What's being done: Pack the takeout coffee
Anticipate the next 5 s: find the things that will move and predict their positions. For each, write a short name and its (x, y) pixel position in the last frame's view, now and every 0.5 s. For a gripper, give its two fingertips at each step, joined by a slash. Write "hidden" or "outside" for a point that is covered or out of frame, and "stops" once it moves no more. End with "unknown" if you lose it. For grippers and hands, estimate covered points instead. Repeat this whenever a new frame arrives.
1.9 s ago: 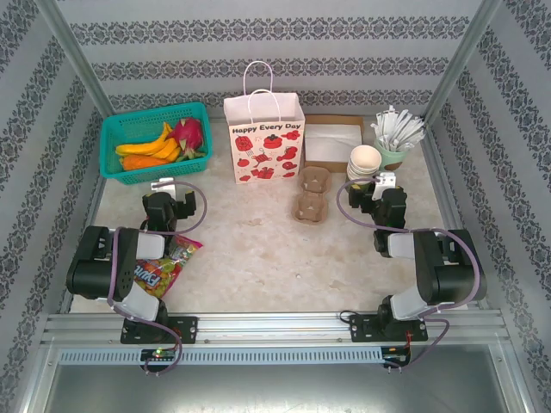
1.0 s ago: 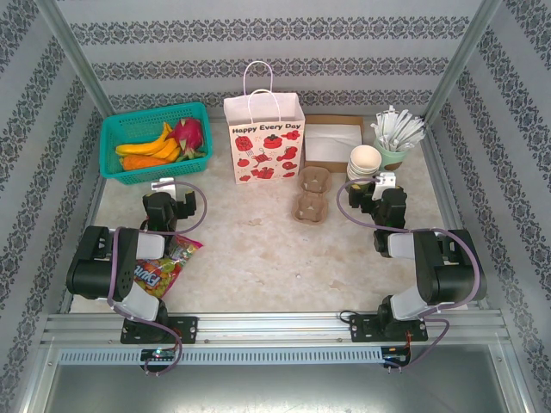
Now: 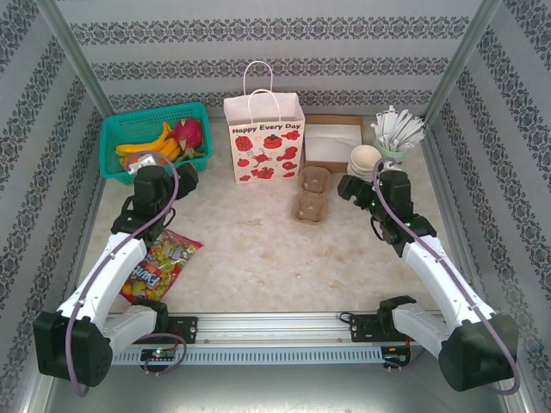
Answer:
green paper cup: (362, 166) (362, 166) (362, 166) (361, 165) (359, 164) (360, 165) (361, 165) (361, 166) (357, 158) (360, 155) (336, 171)
robot's left gripper: (160, 183)/(188, 169) (192, 211)/(218, 198) (200, 216)/(225, 203) (198, 219)/(223, 205) (197, 222)/(223, 208) (197, 223)/(223, 209) (197, 224)/(223, 210) (197, 224)/(223, 211) (206, 221)/(231, 210) (242, 206)/(267, 208) (229, 197)/(256, 195)
robot's right gripper: (345, 181)/(372, 191) (357, 176)/(386, 189) (374, 161)/(390, 167) (375, 160)/(380, 161) (373, 162)/(382, 164) (375, 161)/(386, 164) (379, 160)/(380, 161) (378, 160)/(379, 160) (375, 151)/(375, 151) (377, 156)/(377, 156) (370, 154)/(371, 154)

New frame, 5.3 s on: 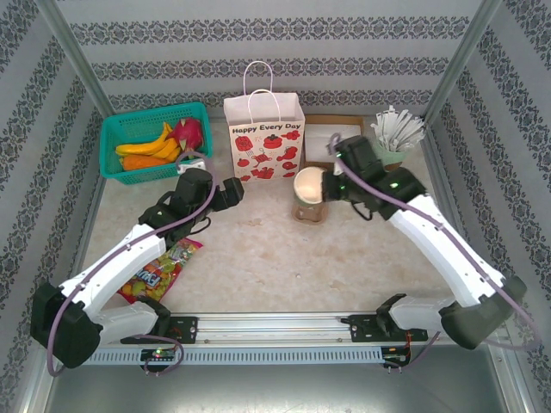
green paper cup: (310, 188) (296, 203) (282, 219) (268, 234) stops
black cup lid: hidden hidden hidden (387, 191) (387, 191) (387, 191) (387, 191) (387, 190) (388, 188) (391, 186) (390, 179)
robot's left gripper: (208, 194)/(237, 186) (185, 208)/(213, 193) (183, 210)/(211, 195) (187, 212)/(215, 198) (190, 212)/(218, 197) (207, 208)/(234, 198) (226, 205)/(251, 199) stops
robot's right gripper: (328, 182)/(329, 181) (288, 218)/(289, 218) (281, 228)/(282, 228) (277, 223)/(292, 222) (336, 182)/(368, 193) (398, 195)/(412, 223) (393, 196)/(395, 218) (394, 195)/(394, 208) (394, 196)/(394, 203) (395, 195)/(395, 200) (399, 193)/(400, 194)

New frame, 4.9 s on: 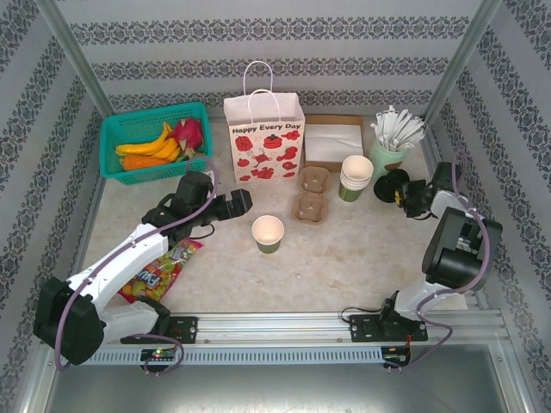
black cup lid: (396, 182) (374, 201) (368, 218) (368, 218) (367, 218) (366, 217) (365, 218) (363, 219) (338, 208) (312, 199) (284, 200)
robot's left gripper: (223, 206)/(249, 200) (223, 205)/(249, 201) (223, 205)/(249, 201) (223, 206)/(249, 203) (222, 209)/(248, 205) (220, 209)/(247, 205) (219, 209)/(246, 205) (218, 209)/(246, 205) (222, 211)/(248, 208) (259, 193)/(277, 198) (236, 189)/(263, 190)
robot's right gripper: (397, 195)/(397, 197) (397, 197)/(397, 200) (380, 196)/(393, 213) (363, 211)/(383, 224) (349, 218)/(369, 219) (351, 219)/(366, 217) (351, 215)/(361, 214) (354, 218)/(355, 218) (342, 215)/(343, 215) (305, 200)/(306, 200) (281, 202)/(282, 202)

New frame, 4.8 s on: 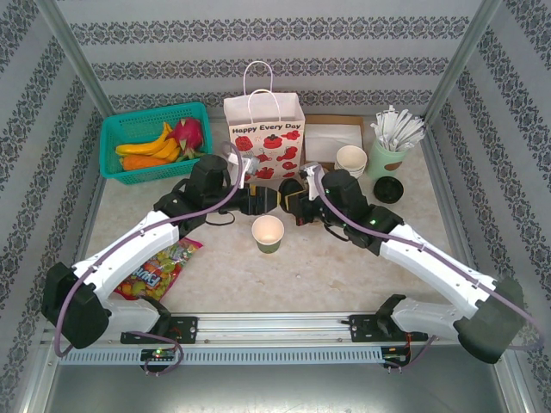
black cup lid: (291, 195) (275, 208) (269, 227) (267, 228) stops
robot's left gripper: (266, 193)/(280, 198) (202, 208)/(233, 201) (193, 227)/(221, 215) (197, 231)/(225, 218) (201, 232)/(228, 220) (206, 238)/(233, 225) (208, 242)/(235, 229) (211, 242)/(237, 229) (211, 242)/(237, 229) (211, 239)/(237, 227) (205, 228)/(228, 216)
robot's right gripper: (288, 199)/(288, 199) (271, 211)/(271, 211) (262, 227)/(262, 227) (262, 230)/(262, 230) (257, 229)/(258, 229) (255, 228)/(255, 228) (254, 232)/(255, 231) (253, 234)/(255, 233) (251, 235)/(256, 232) (248, 233)/(259, 228) (262, 207)/(293, 203)

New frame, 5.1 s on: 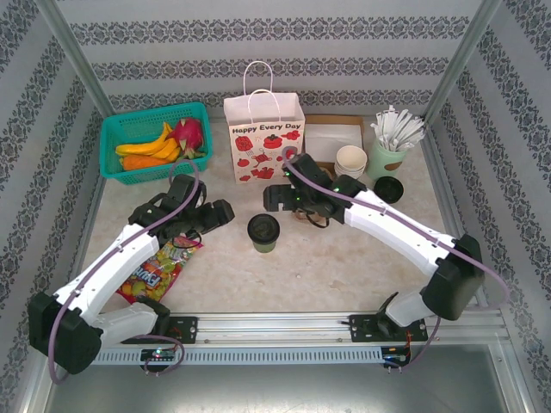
robot's left gripper: (208, 226)/(230, 216) (240, 231)/(255, 228) (243, 232)/(255, 230) (247, 229)/(260, 227) (251, 229)/(258, 229) (255, 225)/(256, 225) (253, 224)/(254, 224) (253, 224)/(254, 224) (251, 226)/(252, 226) (253, 221)/(254, 221) (252, 221)/(253, 221)
robot's right gripper: (271, 199)/(302, 198) (282, 193)/(311, 195) (281, 204)/(306, 204) (275, 218)/(295, 217) (267, 225)/(285, 225) (285, 220)/(296, 223) (280, 228)/(287, 230) (278, 227)/(282, 229) (276, 229)/(280, 230) (279, 219)/(287, 223) (273, 213)/(281, 217)

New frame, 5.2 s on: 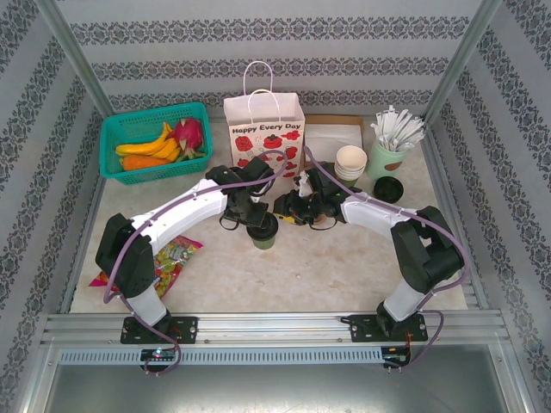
robot's right gripper: (272, 213)/(280, 217) (270, 213)/(278, 218) (270, 213)/(277, 217) (278, 209)/(294, 213) (268, 236)/(290, 234) (265, 236)/(287, 233) (265, 234)/(286, 230) (279, 223)/(298, 224) (273, 216)/(286, 221) stops

